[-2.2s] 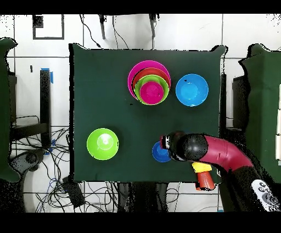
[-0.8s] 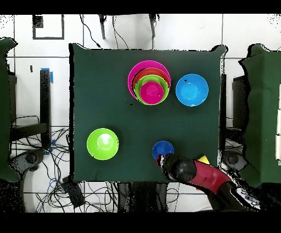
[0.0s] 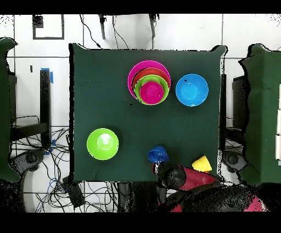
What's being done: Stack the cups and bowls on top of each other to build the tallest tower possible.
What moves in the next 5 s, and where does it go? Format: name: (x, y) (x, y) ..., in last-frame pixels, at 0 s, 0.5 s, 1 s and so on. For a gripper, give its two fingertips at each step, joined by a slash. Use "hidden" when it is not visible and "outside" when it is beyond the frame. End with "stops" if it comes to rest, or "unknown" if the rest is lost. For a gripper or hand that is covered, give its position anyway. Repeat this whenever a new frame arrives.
small dark blue bowl: (158, 155) (158, 148) (160, 148) (160, 148) (160, 148) (160, 148) (160, 148) (160, 148) (160, 148) (159, 148) (158, 149)
gripper: (157, 166)/(164, 167) (155, 165)/(163, 166) (162, 160)/(170, 161) (163, 158)/(172, 159) (164, 155)/(172, 157) (164, 152)/(172, 154) (164, 152)/(172, 154) (160, 150)/(168, 152) (156, 150)/(164, 152) (151, 151)/(159, 153) (149, 151)/(157, 153)

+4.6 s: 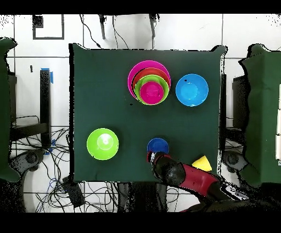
gripper: (150, 152)/(158, 154) (149, 150)/(157, 152) (151, 147)/(159, 148) (149, 143)/(157, 144) (148, 142)/(155, 144) (144, 143)/(152, 144) (137, 146)/(145, 147) (136, 155)/(144, 155) (140, 158)/(148, 158) (143, 156)/(151, 157) (144, 150)/(152, 151)

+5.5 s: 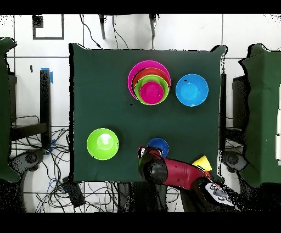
small dark blue bowl: (158, 149) (158, 149) (157, 149) (150, 149) (151, 149) (155, 151) (158, 152) (161, 146) (163, 137) (165, 127) (164, 113)
gripper: (145, 147)/(153, 148) (145, 146)/(153, 147) (141, 144)/(149, 145) (140, 149)/(141, 149) (141, 149)/(142, 149) (144, 150)/(145, 150) (147, 156)/(147, 156) (149, 148)/(149, 148) (151, 139)/(151, 139) (153, 129)/(153, 129) (153, 115)/(153, 115)

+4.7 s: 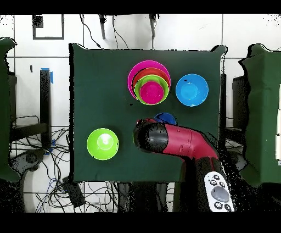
small dark blue bowl: (165, 124) (163, 108) (155, 98) (148, 92) (148, 87) (153, 86) (156, 82) (159, 78) (161, 74) (159, 70) (153, 71)
gripper: (153, 124)/(153, 124) (151, 108)/(151, 108) (142, 98)/(142, 98) (138, 94)/(138, 94) (140, 88)/(140, 88) (146, 85)/(146, 85) (148, 84)/(148, 84) (149, 77)/(149, 77) (149, 70)/(149, 70) (147, 66)/(147, 66) (142, 69)/(142, 69)

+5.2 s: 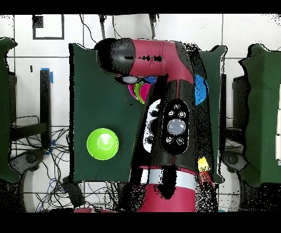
small dark blue bowl: (150, 71) (149, 72) (153, 72) (152, 74) (152, 76) (153, 79) (158, 84) (159, 89) (158, 93) stops
gripper: (140, 69)/(140, 69) (139, 70)/(139, 70) (142, 70)/(142, 70) (142, 71)/(142, 71) (142, 74)/(142, 74) (142, 76)/(142, 76) (145, 81)/(145, 81) (150, 85)/(150, 85) (148, 89)/(148, 89) (147, 91)/(147, 91) (147, 91)/(147, 91)

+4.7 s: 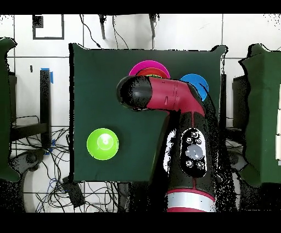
gripper: (147, 91)/(147, 91) (146, 91)/(146, 91) (145, 91)/(145, 91) (145, 90)/(145, 90) (144, 91)/(144, 91) (143, 90)/(143, 90) (143, 90)/(143, 90) (142, 94)/(142, 94) (138, 95)/(147, 95) stops

